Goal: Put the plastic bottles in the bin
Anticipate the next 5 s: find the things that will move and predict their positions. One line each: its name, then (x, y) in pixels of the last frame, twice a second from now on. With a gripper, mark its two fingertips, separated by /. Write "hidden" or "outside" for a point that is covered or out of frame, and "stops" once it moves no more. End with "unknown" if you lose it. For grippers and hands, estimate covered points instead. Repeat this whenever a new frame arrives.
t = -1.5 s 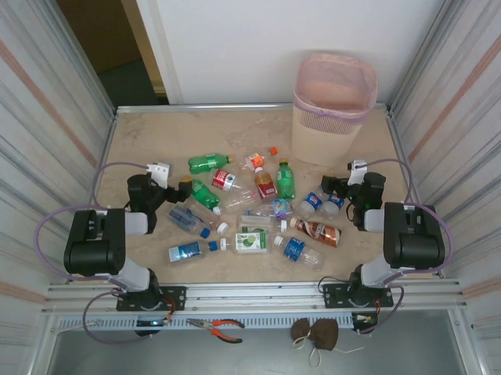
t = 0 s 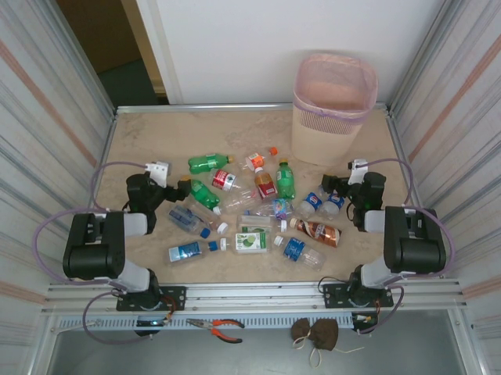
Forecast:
clear Pepsi bottle: (333, 202) (333, 202) (333, 202) (333, 202) (333, 202) (333, 202) (346, 175) (362, 140) (362, 85) (332, 74) hidden
robot's left gripper: (165, 171)/(188, 178) (155, 168)/(181, 171) (145, 159)/(172, 156) (148, 164)/(175, 167) (148, 167)/(175, 169) stops
robot's right gripper: (327, 173)/(351, 172) (336, 170)/(362, 173) (349, 177)/(365, 191) (346, 175)/(355, 186) (339, 182)/(347, 191) (340, 184)/(345, 190) (354, 175)/(358, 181) (384, 124)/(389, 129) (388, 48)/(395, 52) (349, 38)/(355, 41) (318, 77)/(324, 79)

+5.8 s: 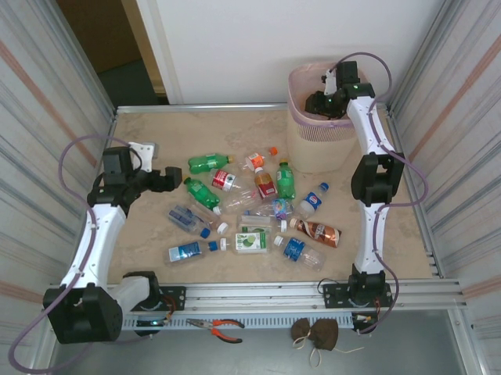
clear bottle with blue cap: (188, 221) (188, 221) (188, 221) (188, 221) (188, 220) (179, 217) (177, 179) (200, 164) (212, 156) (215, 154) (218, 152)
robot's left gripper: (153, 170)/(179, 172) (154, 176)/(179, 174) (149, 209)/(166, 191) (165, 219)/(177, 200) (174, 219)/(181, 205) (163, 211)/(171, 198) (165, 165)/(173, 157) (192, 139)/(200, 137) (203, 138)/(212, 136) stops
robot's right gripper: (307, 108)/(317, 110) (311, 96)/(324, 100) (328, 84)/(344, 88) (332, 95)/(348, 99) (335, 98)/(352, 102) (338, 97)/(355, 102) (311, 111)/(327, 111) (250, 148)/(265, 133) (214, 161)/(231, 141) (202, 156)/(218, 138) (202, 153)/(213, 141)

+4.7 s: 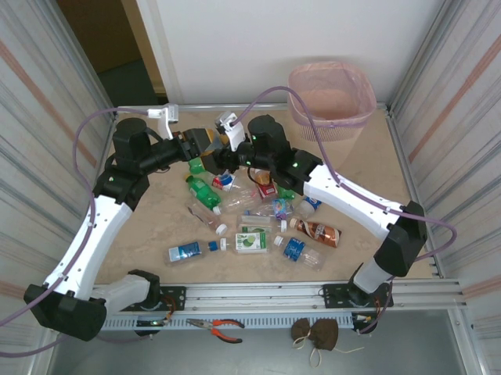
clear bottle with blue cap: (216, 154) (219, 151) (267, 110) (326, 73) (329, 95) (328, 114) hidden hidden hidden hidden hidden
robot's left gripper: (204, 135)/(213, 134) (198, 133)/(212, 131) (183, 135)/(200, 134) (183, 139)/(200, 138) (184, 144)/(201, 143) (185, 149)/(201, 146) (179, 160)/(195, 154) (161, 193)/(177, 176) (155, 237)/(165, 212) (171, 263)/(181, 234) (178, 263)/(186, 235)
robot's right gripper: (201, 155)/(215, 140) (203, 152)/(214, 140) (252, 111)/(266, 104) (318, 65)/(334, 63) (320, 92)/(335, 90) (320, 118)/(334, 116) (316, 125)/(335, 124) (322, 106)/(343, 104) (321, 91)/(346, 88) (320, 98)/(346, 94) (322, 103)/(349, 99)

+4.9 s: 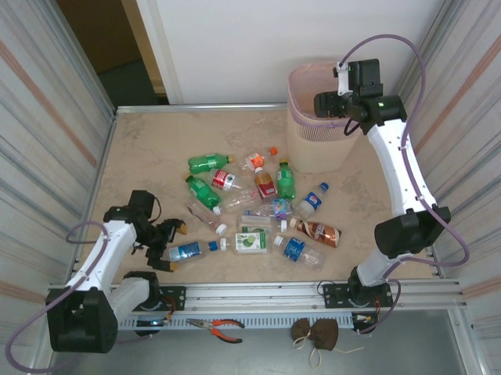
blue-label bottle with blue cap: (189, 251) (189, 250) (189, 249) (189, 248) (188, 235) (191, 199) (211, 170) (229, 166) (247, 155) (286, 117) (325, 84)
robot's left gripper: (177, 264)/(186, 235) (177, 260)/(184, 235) (175, 258)/(182, 237) (174, 254)/(180, 238) (173, 243)/(178, 231) (176, 193)/(180, 185) (201, 145)/(205, 150) (231, 151)/(232, 162) (232, 152)/(233, 164) (200, 138)/(217, 152) (196, 155)/(213, 162)
robot's right gripper: (321, 103)/(348, 99) (323, 104)/(350, 100) (322, 111)/(349, 107) (326, 112)/(354, 108) (325, 114)/(353, 110) (295, 133)/(318, 127) (253, 155)/(265, 140) (233, 179)/(235, 157) (230, 175)/(232, 163) (256, 141)/(262, 133) (325, 70)/(336, 68)

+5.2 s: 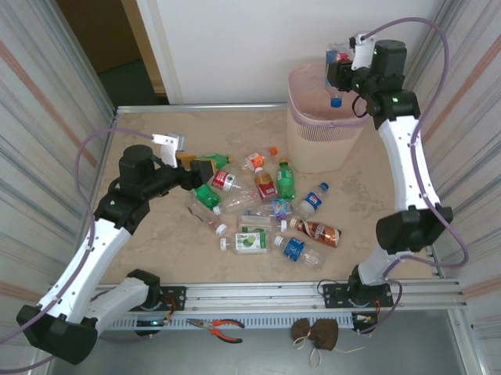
clear bottle with white cap: (206, 216) (206, 216) (206, 216) (206, 216) (206, 216) (206, 216) (201, 212) (198, 205) (202, 176) (208, 161) (210, 158)
robot's left gripper: (197, 158)/(214, 163) (198, 159)/(215, 163) (196, 162)/(213, 163) (184, 185)/(202, 177) (178, 210)/(194, 198) (187, 211)/(199, 199) (190, 211)/(199, 203) (183, 197)/(191, 189) (186, 162)/(193, 158) (193, 144)/(199, 141) (195, 143)/(201, 140)
robot's right gripper: (333, 67)/(344, 65) (331, 106)/(342, 104) (326, 122)/(342, 120) (325, 114)/(345, 111) (325, 101)/(349, 97) (326, 102)/(351, 97) (326, 106)/(350, 101) (321, 109)/(345, 105) (284, 129)/(304, 121) (229, 158)/(246, 142) (202, 159)/(221, 143)

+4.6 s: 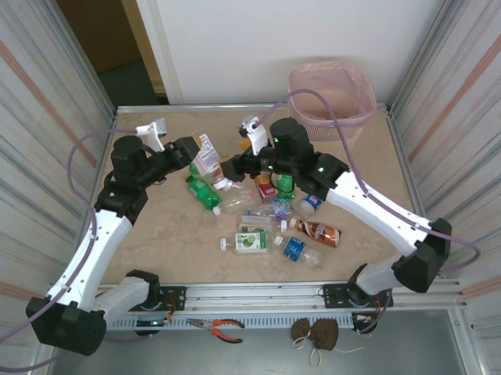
clear bottle with white cap: (209, 159) (210, 157) (211, 156) (224, 144) (269, 103) (312, 72) (312, 96) hidden hidden hidden hidden
robot's left gripper: (194, 144)/(200, 141) (195, 143)/(201, 140) (195, 143)/(201, 140) (187, 143)/(198, 138) (180, 146)/(193, 141) (180, 149)/(193, 143) (182, 154)/(194, 149) (183, 160)/(195, 154) (185, 165)/(197, 158) (181, 174)/(193, 165) (183, 185)/(192, 177)
robot's right gripper: (220, 162)/(238, 146) (198, 157)/(218, 142) (195, 158)/(210, 146) (203, 151)/(217, 141) (255, 96)/(272, 90) (301, 66)/(318, 64) (301, 100)/(317, 100) (295, 123)/(312, 123) (301, 113)/(320, 114) (316, 89)/(339, 89) (329, 89)/(355, 89)

